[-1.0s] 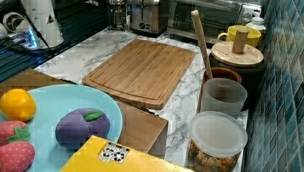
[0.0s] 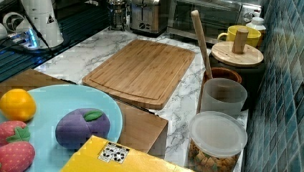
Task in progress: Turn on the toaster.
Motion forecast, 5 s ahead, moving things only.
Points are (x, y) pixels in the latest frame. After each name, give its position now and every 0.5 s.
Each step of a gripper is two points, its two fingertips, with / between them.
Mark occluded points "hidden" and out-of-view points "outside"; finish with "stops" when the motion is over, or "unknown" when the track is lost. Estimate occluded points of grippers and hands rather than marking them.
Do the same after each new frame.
toaster lever: (142, 5) (142, 5) (142, 5) (142, 5) (142, 5) (142, 5) (142, 7) (142, 9) (142, 13) (142, 17) (142, 19)
robot gripper: outside outside outside outside outside outside (141, 6)/(143, 6) (141, 8)/(143, 8) (141, 11)/(143, 12) (141, 15)/(143, 15) (141, 17)/(143, 18)

